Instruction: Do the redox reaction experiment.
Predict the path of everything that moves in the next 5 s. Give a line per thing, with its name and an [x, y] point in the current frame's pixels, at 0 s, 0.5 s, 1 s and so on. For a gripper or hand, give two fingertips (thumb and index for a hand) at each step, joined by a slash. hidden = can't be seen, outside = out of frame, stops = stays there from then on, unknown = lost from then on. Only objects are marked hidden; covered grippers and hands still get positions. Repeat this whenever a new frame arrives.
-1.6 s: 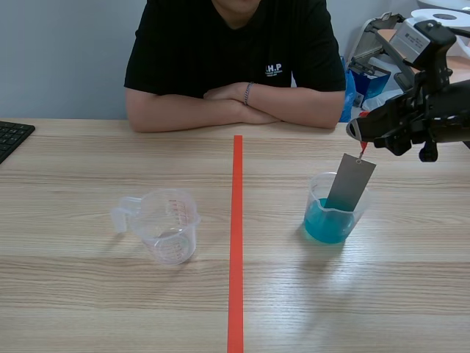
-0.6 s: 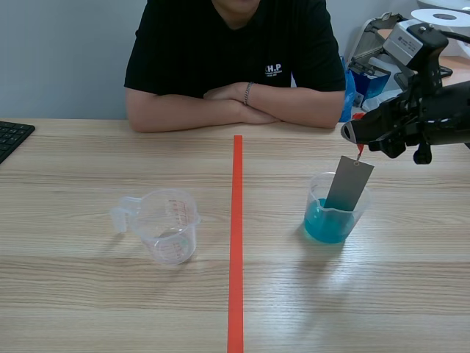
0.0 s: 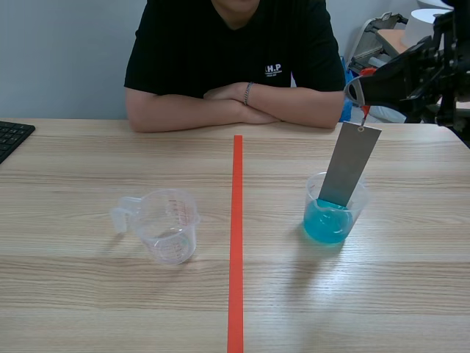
metal strip with red clip: [348, 163] [356, 141] [363, 120] [367, 112] stops
robot's left gripper: outside outside outside outside outside [96, 139]/[96, 139] [208, 157]/[208, 157] [294, 167]/[294, 167] [311, 170]/[311, 170] [321, 169]/[321, 169] [319, 165]/[319, 165]
robot's right gripper: [350, 88]/[350, 88] [367, 40]/[367, 40] [377, 14]/[377, 14] stops

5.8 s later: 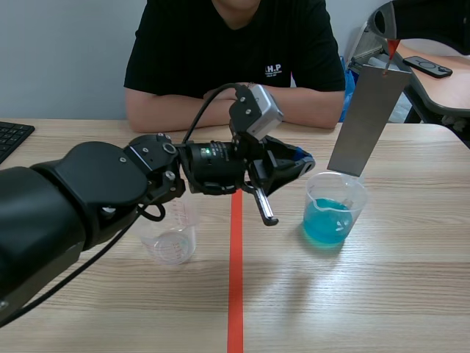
metal strip with red clip: [367, 115] [367, 115] [367, 115] [345, 117] [323, 120] [247, 118] [177, 120] [146, 134] [147, 161] [152, 178] [158, 193]
robot's left gripper: [308, 159]/[308, 159] [126, 146]/[126, 146] outside outside outside outside stops
robot's right gripper: [376, 18]/[377, 18] [376, 17]/[376, 17] [376, 17]/[376, 17] [376, 16]/[376, 16] [327, 31]/[328, 31] [231, 25]/[232, 25] [136, 19]/[136, 19] [91, 23]/[91, 23] [104, 77]/[105, 76] [138, 124]/[139, 123] [147, 131]/[147, 131]

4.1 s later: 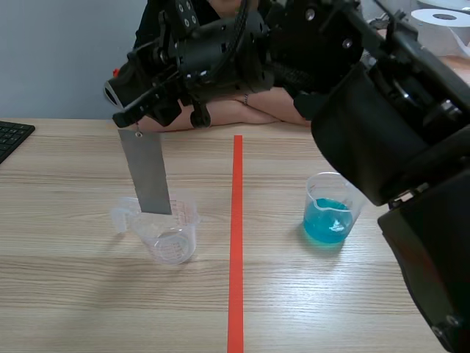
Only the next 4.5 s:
metal strip with red clip: [147, 166] [153, 181] [160, 196] [147, 226] [143, 232] stops
hand on the left: [269, 110]/[281, 119] [269, 110]/[281, 119] [269, 110]/[281, 119] [269, 110]/[281, 119] [269, 110]/[281, 119] [269, 110]/[281, 119] [268, 110]/[280, 119] [262, 103]/[262, 114] [156, 118]/[144, 125] [27, 139]/[2, 139]
hand on the right: [209, 92]/[204, 98] [209, 92]/[204, 98] [209, 92]/[204, 98] [209, 92]/[204, 98] [209, 92]/[204, 98] [211, 92]/[206, 98] [214, 89]/[209, 94] [214, 76]/[209, 84] [210, 85]/[205, 96] [205, 100]/[200, 115]
robot's right gripper: [109, 91]/[110, 90] [143, 127]/[143, 127] [144, 133]/[145, 133] [77, 185]/[126, 142] [82, 134]/[139, 92] [217, 213]/[259, 149] [284, 308]/[326, 221] [298, 296]/[340, 211] stops

